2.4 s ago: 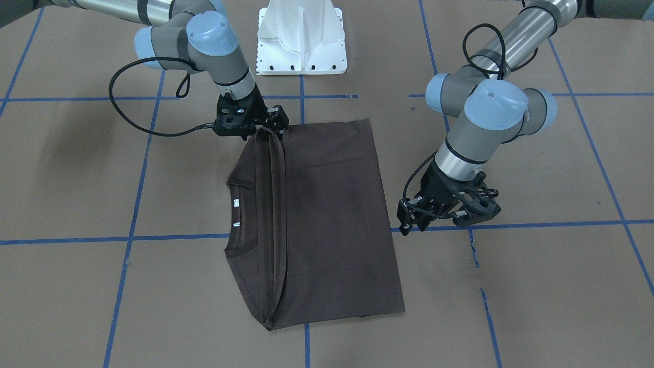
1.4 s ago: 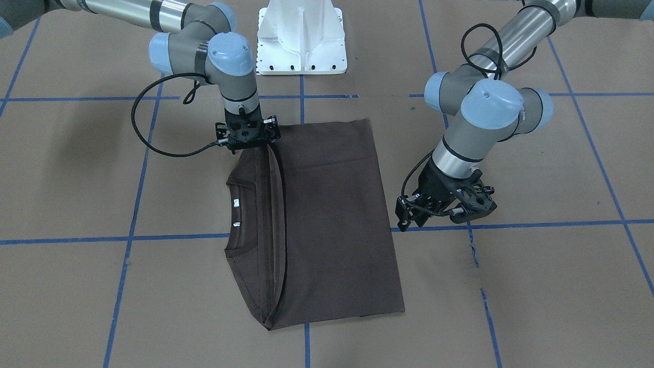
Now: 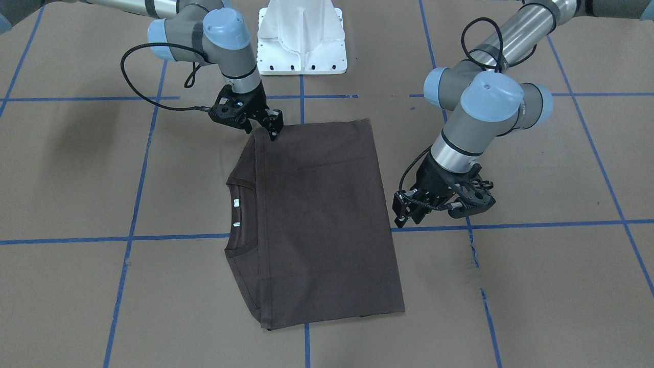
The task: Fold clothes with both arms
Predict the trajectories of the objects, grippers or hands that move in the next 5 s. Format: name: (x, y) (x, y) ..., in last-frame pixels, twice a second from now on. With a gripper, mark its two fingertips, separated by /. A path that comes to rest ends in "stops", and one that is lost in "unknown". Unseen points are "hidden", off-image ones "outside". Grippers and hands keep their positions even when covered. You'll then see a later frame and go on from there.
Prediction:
dark brown T-shirt: (316, 223) (316, 223) (316, 223) (312, 219) (309, 215) (306, 211) (306, 211) (303, 203) (299, 190) (295, 179) (295, 184)
robot's left gripper: (414, 223)/(398, 226) (414, 222)/(398, 226) (414, 221)/(398, 225) (411, 213)/(395, 217) (375, 159)/(361, 163) (359, 124)/(345, 129) (363, 117)/(350, 123) (359, 116)/(352, 119) (353, 114)/(353, 114) (347, 82)/(346, 83) (353, 101)/(352, 101)
robot's right gripper: (274, 140)/(251, 133) (271, 141)/(253, 135) (263, 139)/(261, 139) (263, 137)/(262, 136) (255, 126)/(254, 126) (254, 121)/(253, 121) (254, 121)/(253, 121) (254, 121)/(253, 121) (254, 119)/(253, 119) (250, 91)/(249, 91) (243, 117)/(241, 117)

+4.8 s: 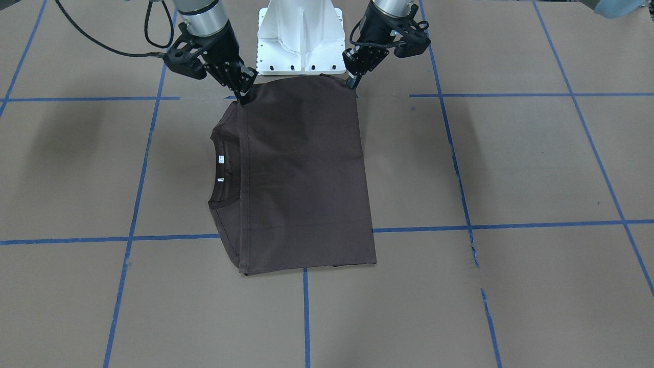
dark brown T-shirt: (295, 177) (295, 200) (294, 217) stops
robot's left gripper: (350, 89)/(350, 89) (356, 135)/(356, 135) (371, 211)/(369, 212) (413, 262)/(393, 268) (391, 221)/(378, 223) (355, 180)/(355, 180) (353, 183)/(353, 183) (350, 221)/(350, 221) (400, 293)/(400, 293) (385, 263)/(385, 263) (350, 229)/(350, 229)
robot's right gripper: (246, 103)/(244, 103) (237, 153)/(236, 152) (250, 219)/(248, 218) (246, 281)/(220, 271) (232, 250)/(203, 242) (221, 230)/(217, 229) (232, 229)/(210, 225) (233, 224)/(199, 219) (227, 216)/(192, 211) stops

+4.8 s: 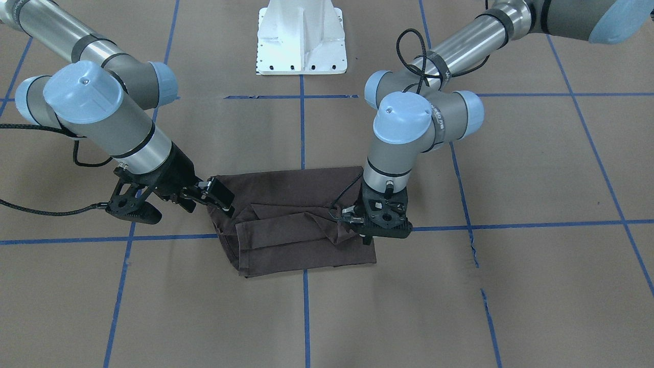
dark brown T-shirt: (293, 220) (293, 220) (293, 220) (293, 220) (296, 222) (302, 228) (307, 234) stops
robot's left gripper: (356, 233)/(356, 233) (352, 237)/(346, 237) (350, 236)/(334, 235) (348, 235)/(333, 235) (345, 238)/(341, 238) (353, 247)/(353, 247) (390, 279)/(390, 279) (398, 282)/(390, 281) (393, 245)/(385, 244) (414, 197)/(411, 197) (419, 189)/(416, 189)
robot's right gripper: (231, 215)/(195, 210) (229, 216)/(194, 211) (226, 217)/(191, 212) (224, 217)/(189, 212) (223, 218)/(188, 212) (223, 218)/(188, 213) (224, 219)/(189, 213) (226, 219)/(191, 214) (261, 212)/(229, 206) (307, 217)/(305, 217) (324, 218)/(324, 218)

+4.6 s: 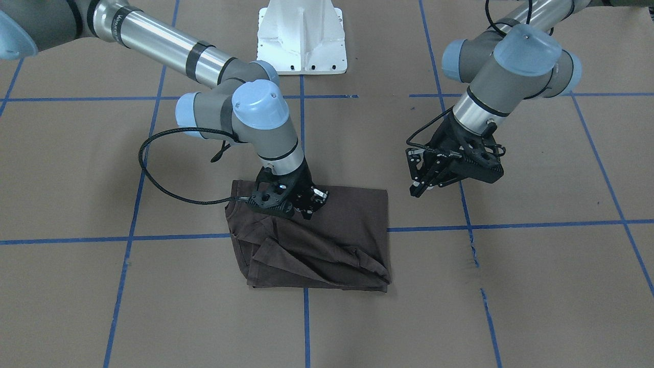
robot's left gripper: (416, 194)/(413, 194) (419, 189)/(416, 189) (420, 190)/(417, 189) (421, 192)/(418, 191) (421, 192)/(418, 191) (457, 199)/(453, 198) (583, 205)/(579, 204) outside outside outside outside
robot's right gripper: (311, 217)/(311, 217) (325, 219)/(325, 219) (314, 238)/(314, 238) (262, 288)/(262, 288) (220, 322)/(220, 322) (124, 321)/(124, 321) outside outside outside outside outside

